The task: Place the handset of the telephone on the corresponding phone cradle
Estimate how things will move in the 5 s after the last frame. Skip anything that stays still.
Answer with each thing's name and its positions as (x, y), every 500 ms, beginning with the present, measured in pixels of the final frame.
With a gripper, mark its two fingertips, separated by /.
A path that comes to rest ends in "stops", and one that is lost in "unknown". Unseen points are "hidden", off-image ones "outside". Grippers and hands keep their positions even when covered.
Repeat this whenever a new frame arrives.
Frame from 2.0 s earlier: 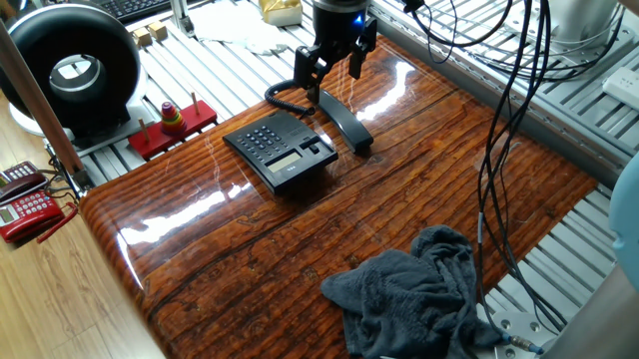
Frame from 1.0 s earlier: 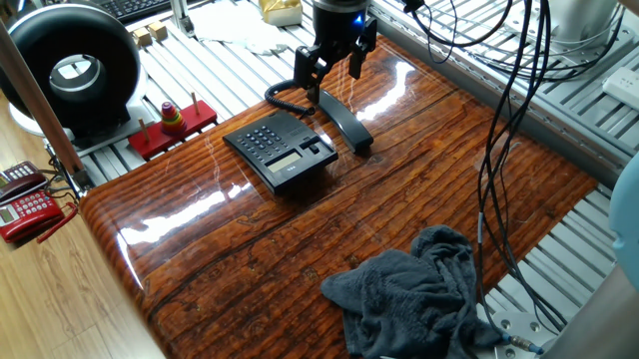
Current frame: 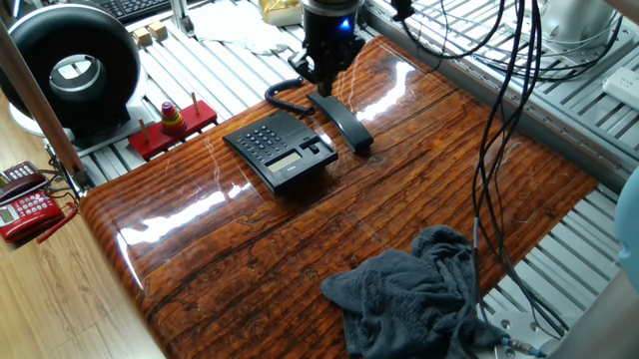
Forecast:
gripper: (323, 93)/(323, 93) (315, 89)/(316, 89) (319, 89)/(320, 89) (339, 94)/(340, 94) (343, 101)/(344, 101) (348, 108)/(349, 108) (351, 95)/(352, 95) (353, 82)/(354, 81) (352, 67)/(357, 65) (354, 74)/(361, 71) (347, 80)/(357, 78)

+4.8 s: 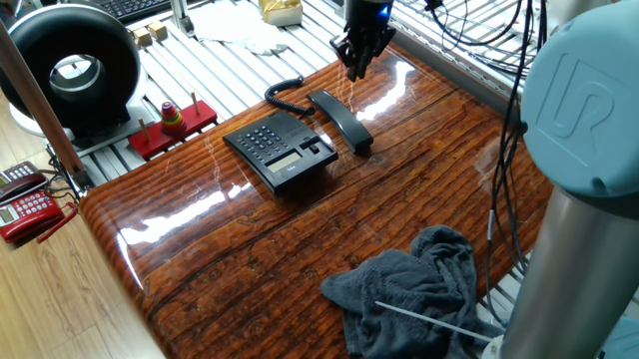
gripper: (349, 79)/(359, 76) (345, 81)/(355, 79) (338, 82)/(356, 80) (333, 84)/(355, 80) (333, 90)/(357, 84) (330, 98)/(353, 91) (330, 104)/(352, 97) (328, 108)/(351, 101) (326, 111)/(348, 105) stops

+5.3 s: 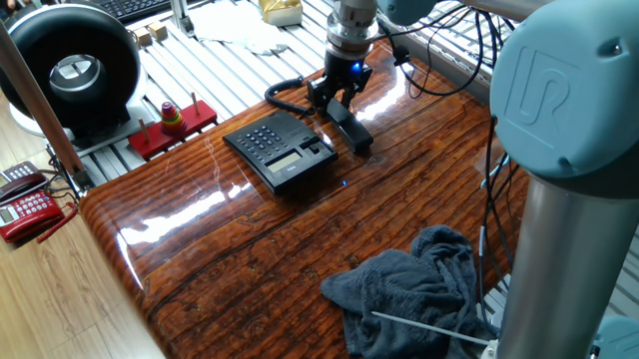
black telephone handset: (342, 121) (344, 121) (345, 120) (345, 118) (345, 116) (343, 113) (340, 111) (331, 110) (325, 112) (320, 118) (315, 121)
gripper: (321, 115)/(343, 108) (326, 117)/(347, 110) (329, 117)/(346, 111) (330, 117)/(344, 112) (330, 116)/(342, 112) (327, 117)/(338, 112) (326, 113)/(337, 108) (318, 111)/(329, 106) (309, 113)/(320, 109) (306, 120)/(316, 116) (303, 123)/(313, 118)

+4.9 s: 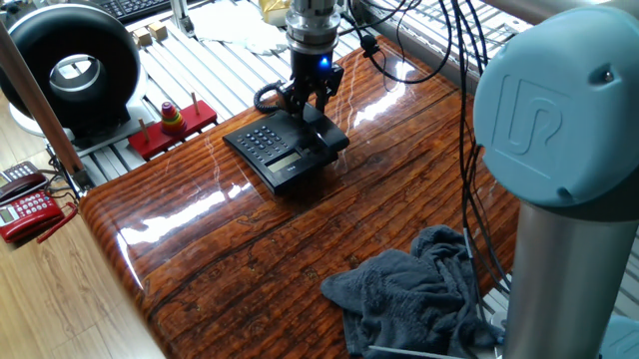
black telephone handset: (316, 121) (313, 122) (310, 126) (306, 130) stops
gripper: (303, 122)/(314, 118) (300, 124)/(310, 120) (296, 127)/(306, 123) (293, 130)/(304, 126) (287, 131)/(306, 123) (282, 130)/(307, 120) (280, 129)/(305, 118) (280, 125)/(304, 115) (283, 120)/(307, 109) (296, 109)/(305, 105) (306, 99)/(307, 99)

